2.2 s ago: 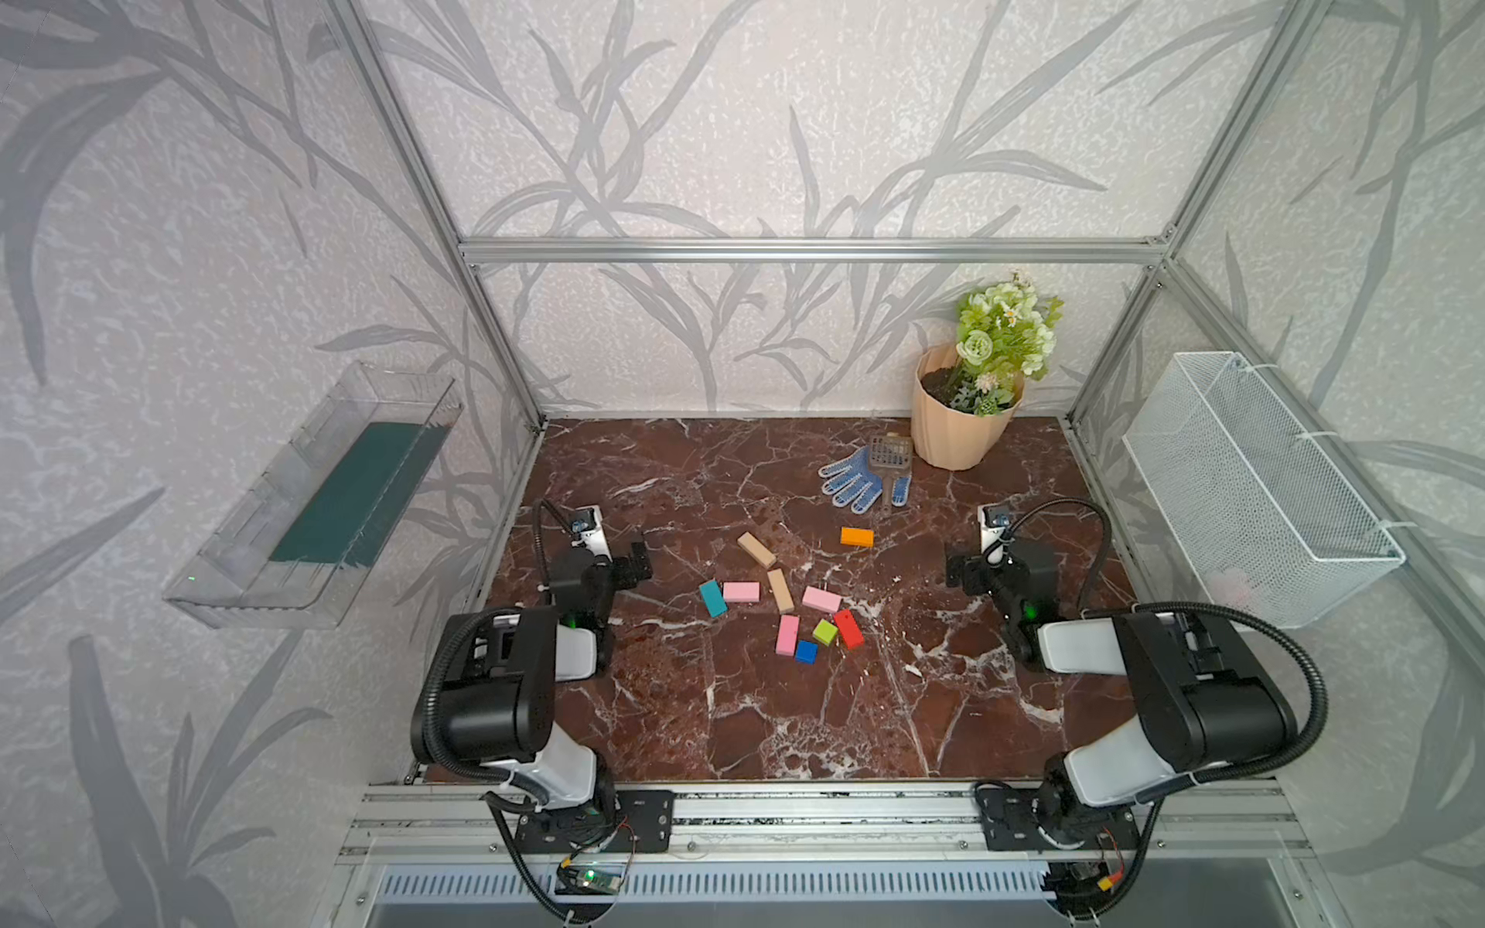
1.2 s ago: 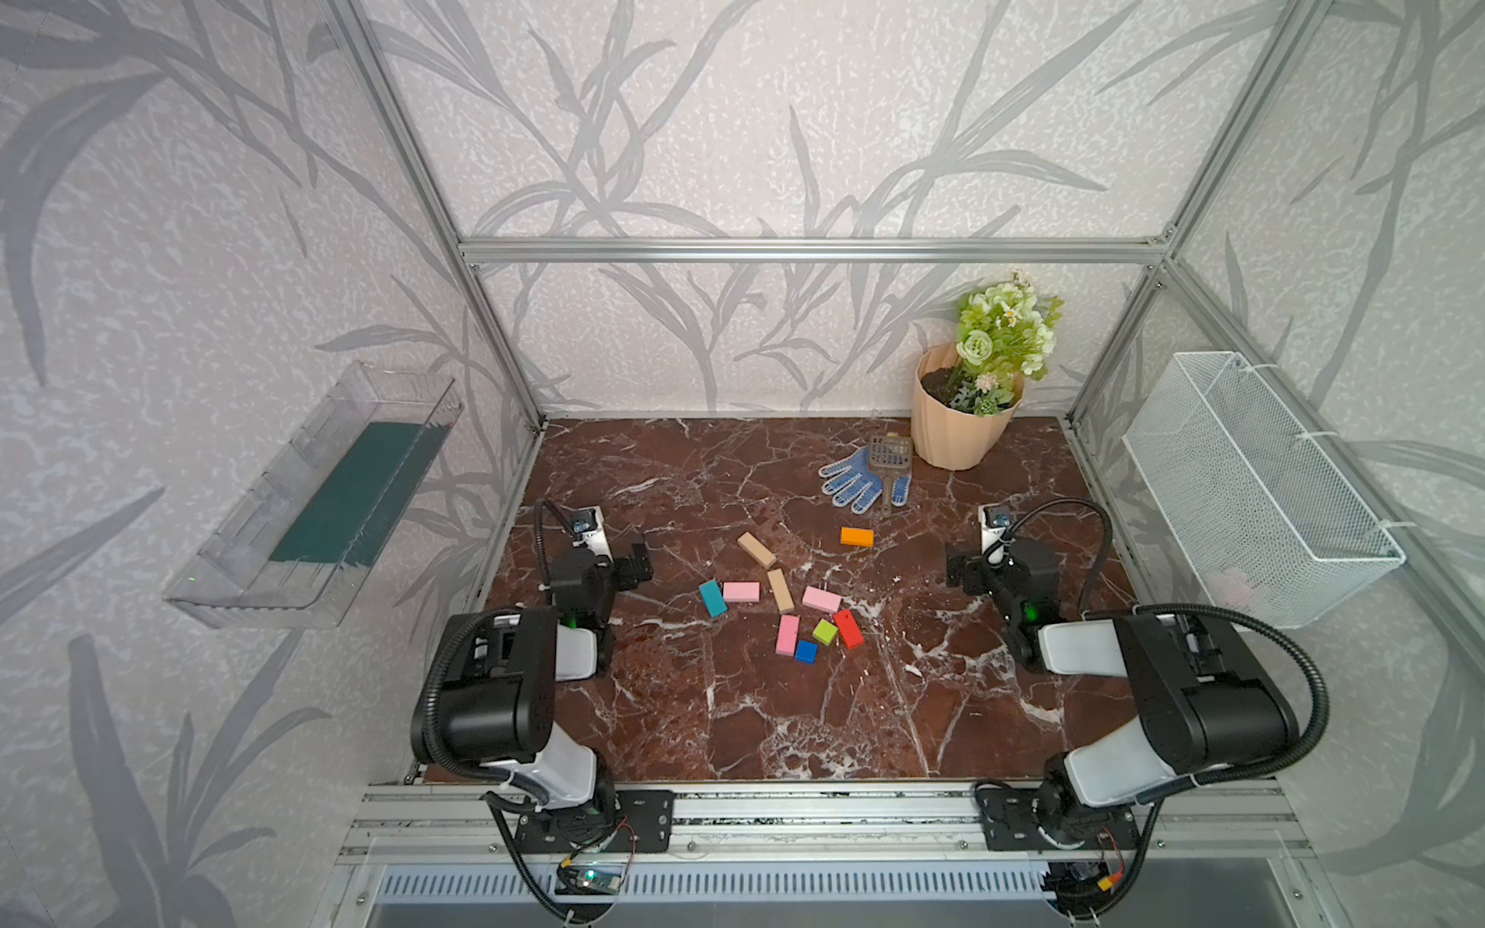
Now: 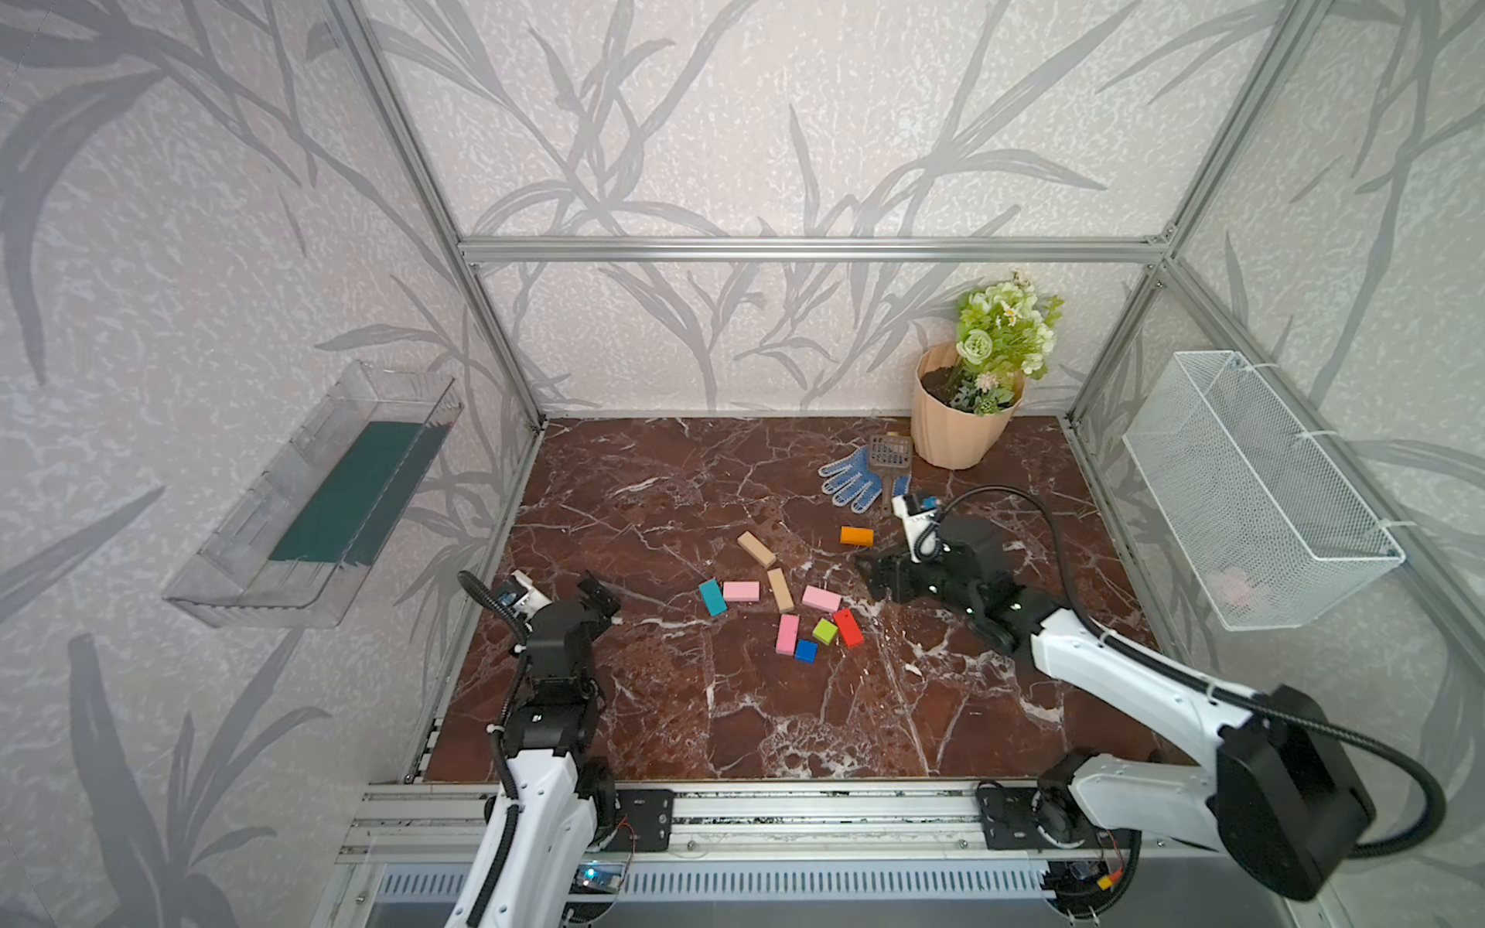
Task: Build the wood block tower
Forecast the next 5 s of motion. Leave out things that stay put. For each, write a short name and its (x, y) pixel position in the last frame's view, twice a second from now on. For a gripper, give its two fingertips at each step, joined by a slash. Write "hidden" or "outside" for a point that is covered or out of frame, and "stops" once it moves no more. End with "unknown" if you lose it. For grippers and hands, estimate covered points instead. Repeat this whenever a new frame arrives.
plain wood block: (780, 589) hidden hidden hidden hidden hidden hidden hidden (891, 571) stops
left gripper: (578, 582)/(587, 573) (576, 584)/(584, 575) (588, 583)/(597, 572) (611, 579)/(623, 566) (635, 577)/(650, 562) (650, 574)/(665, 558) (649, 573)/(664, 556) stops
right gripper: (854, 568)/(863, 554) (794, 594)/(814, 582) (770, 605)/(792, 594) (770, 604)/(790, 594) (810, 602)/(827, 593) (866, 602)/(881, 592) (883, 599)/(895, 587) (878, 592)/(889, 578) (884, 595)/(893, 577) (896, 592)/(904, 571) (906, 585)/(914, 564)

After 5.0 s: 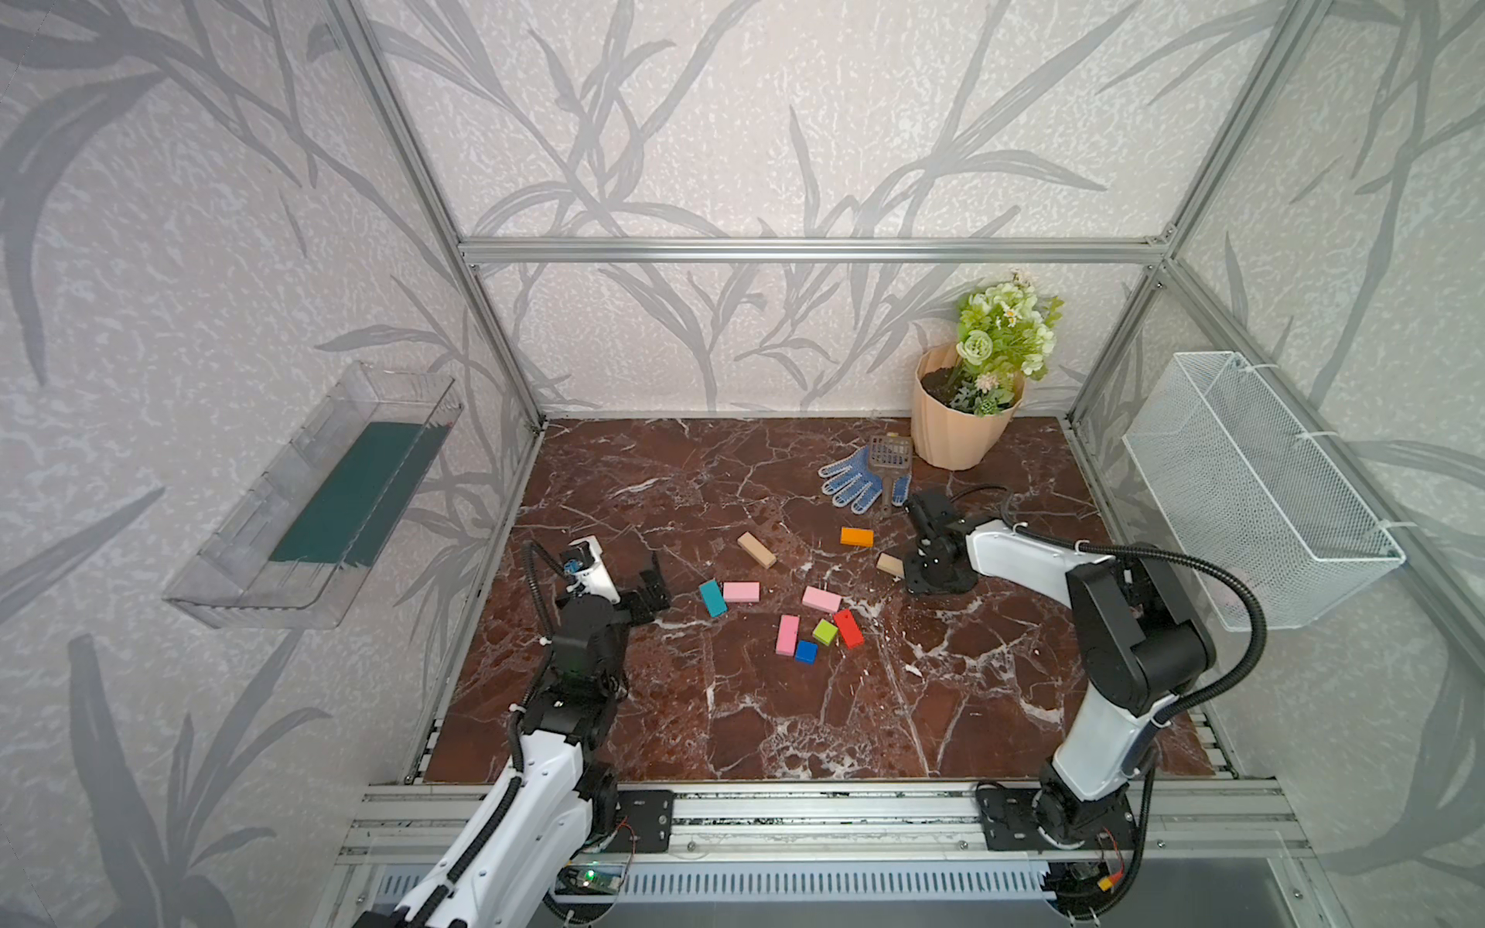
right gripper: (907, 585)/(914, 564) (907, 575)/(912, 554) (907, 575)/(912, 554) (907, 578)/(912, 552) (901, 581)/(905, 554) (894, 584)/(898, 557) (762, 578)/(778, 558) (741, 571)/(763, 551) (745, 571)/(767, 552) (752, 572)/(772, 556) (759, 573)/(777, 559)

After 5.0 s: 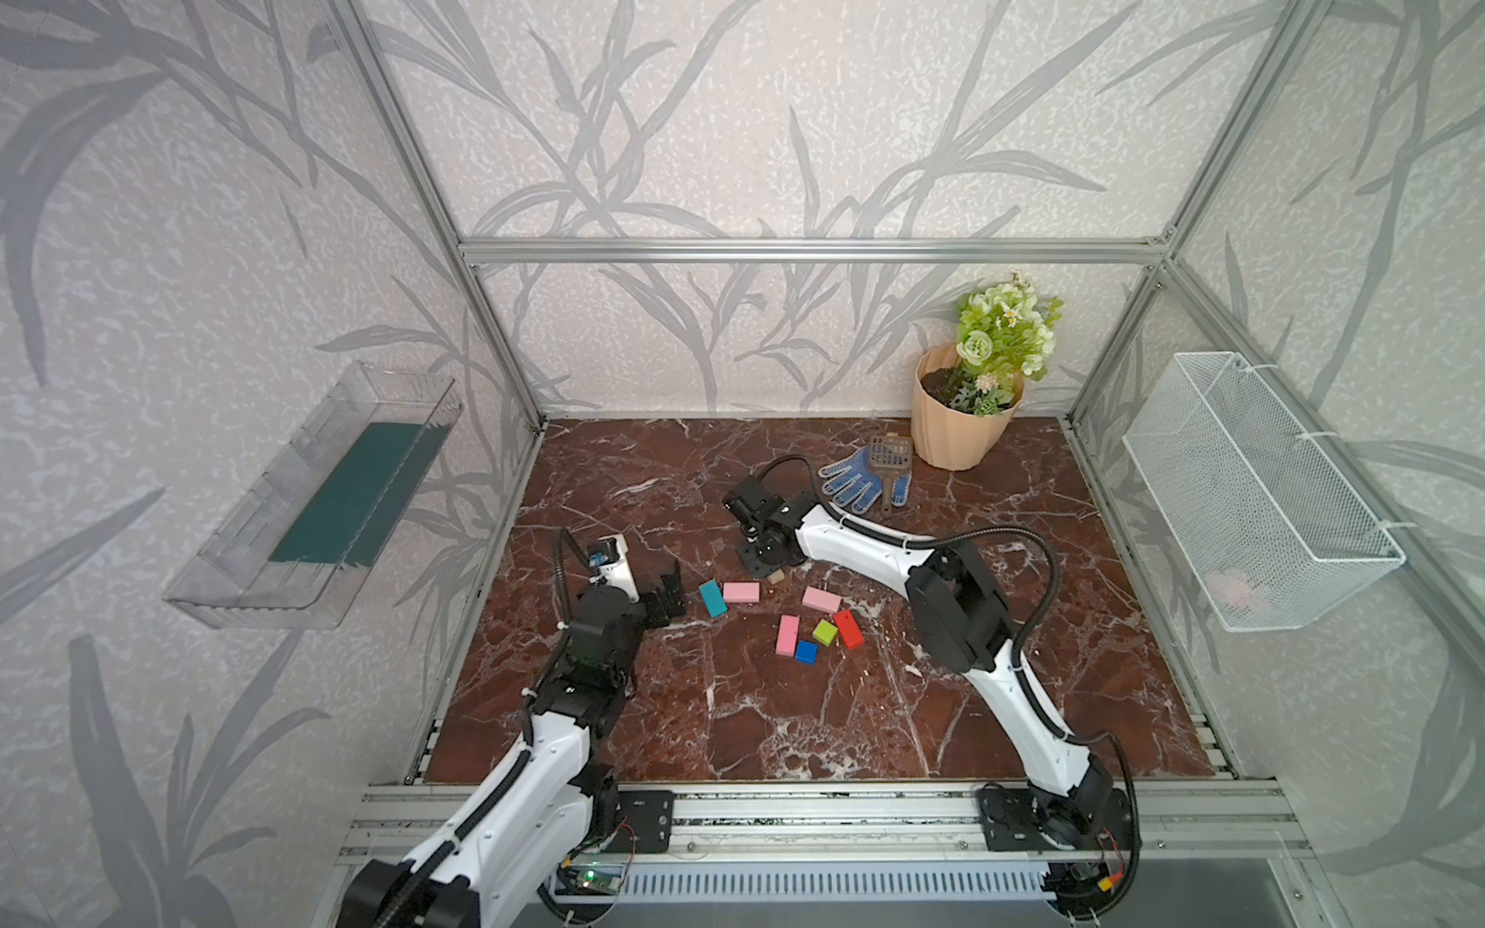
plain wood block: (768, 566) hidden hidden (913, 605) (910, 603) (910, 603) (910, 603) hidden (910, 603) hidden hidden
right gripper: (759, 573)/(777, 559) (850, 601)/(869, 592) (905, 616)/(924, 612) (904, 612)/(925, 610) (905, 617)/(926, 614) (905, 634)/(928, 633) (884, 630)/(904, 624) (877, 630)/(889, 606) (889, 625)/(895, 594) (889, 612)/(893, 583) (889, 602)/(892, 575)

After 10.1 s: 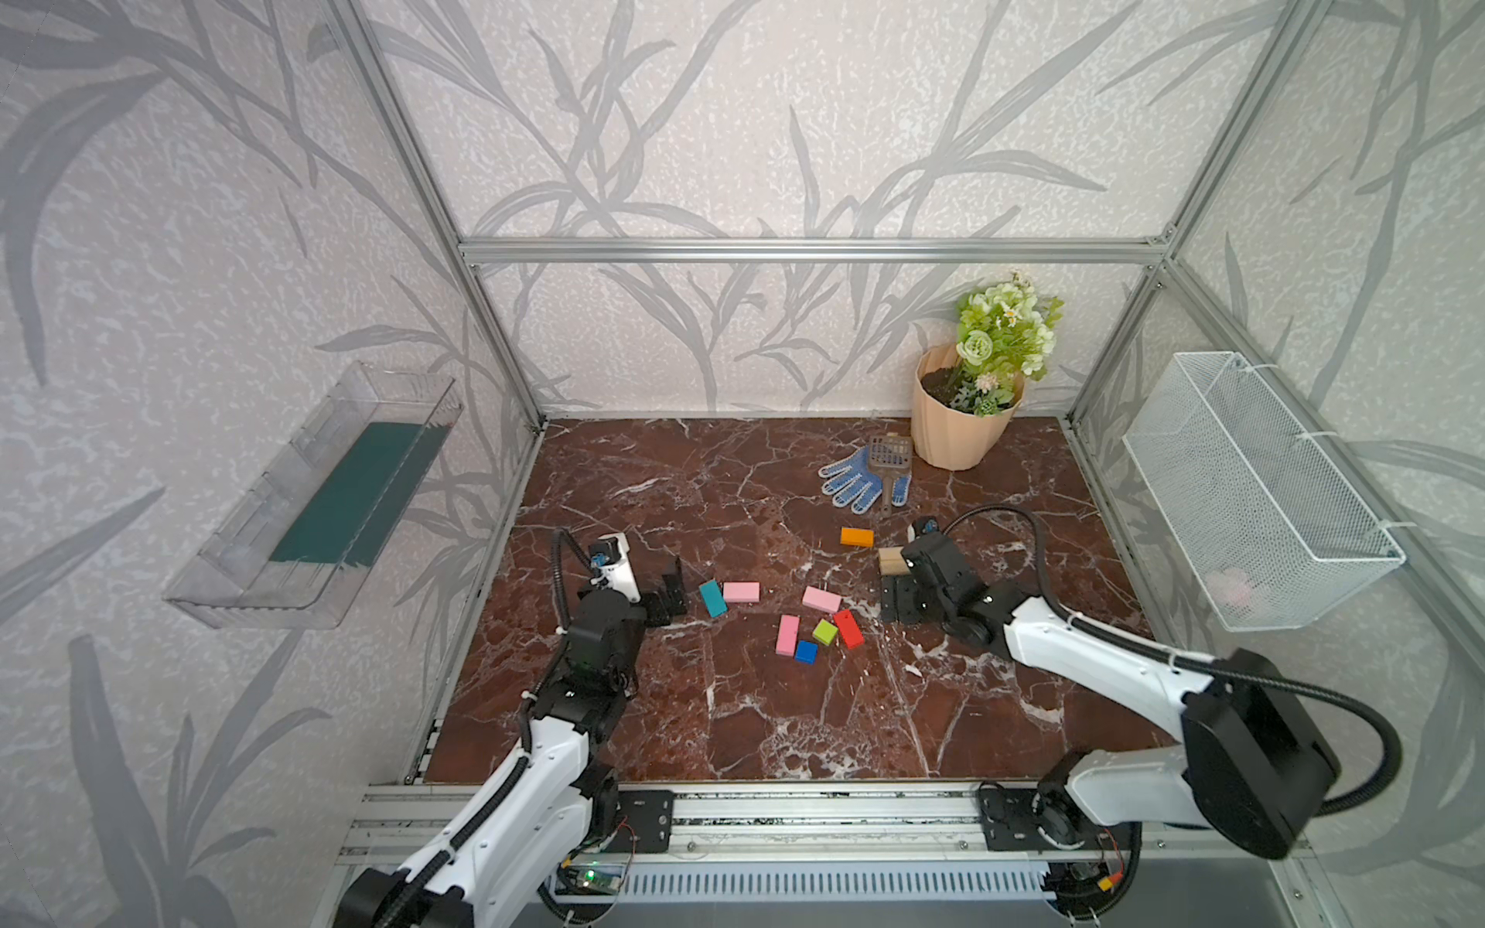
right gripper: (884, 612)/(886, 582) (882, 618)/(885, 590) (880, 624)/(884, 598) (892, 603)/(893, 579) (882, 591)/(885, 569) (879, 587)/(882, 566) (878, 588)/(880, 567) (891, 597)/(892, 576) (915, 593)/(915, 574) stops

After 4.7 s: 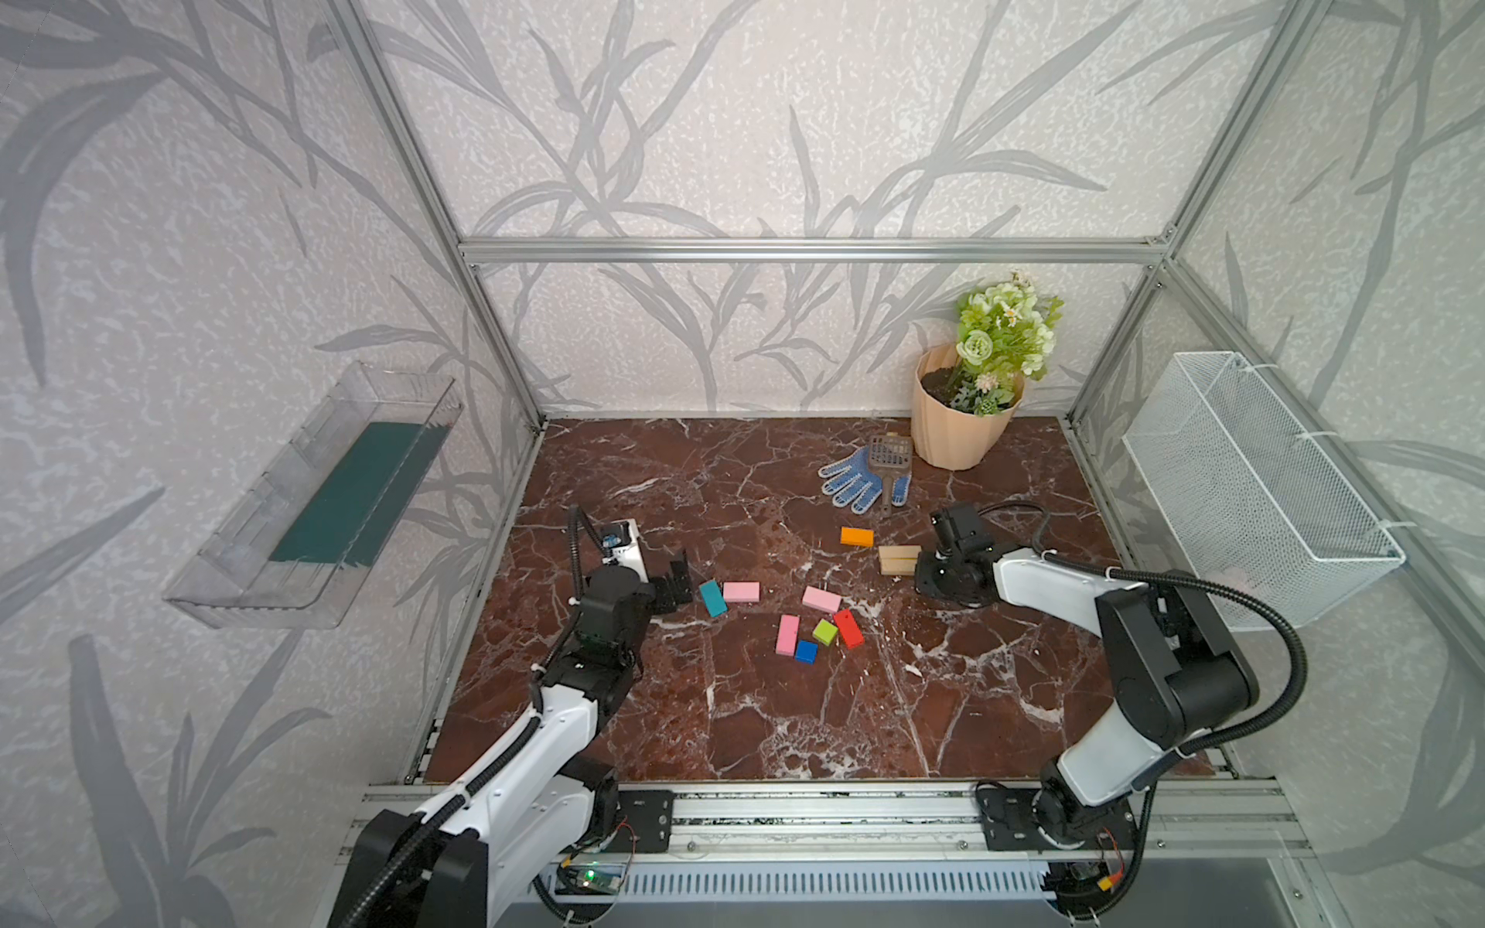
right gripper: (917, 585)/(919, 566) (913, 581)/(915, 562) (910, 578)/(912, 559) (886, 591)/(888, 570) (883, 586)/(886, 565) (884, 586)/(886, 565) (888, 589)/(890, 568) (889, 584)/(891, 563) (888, 582)/(891, 561) (886, 595)/(888, 571) (875, 606)/(877, 578)

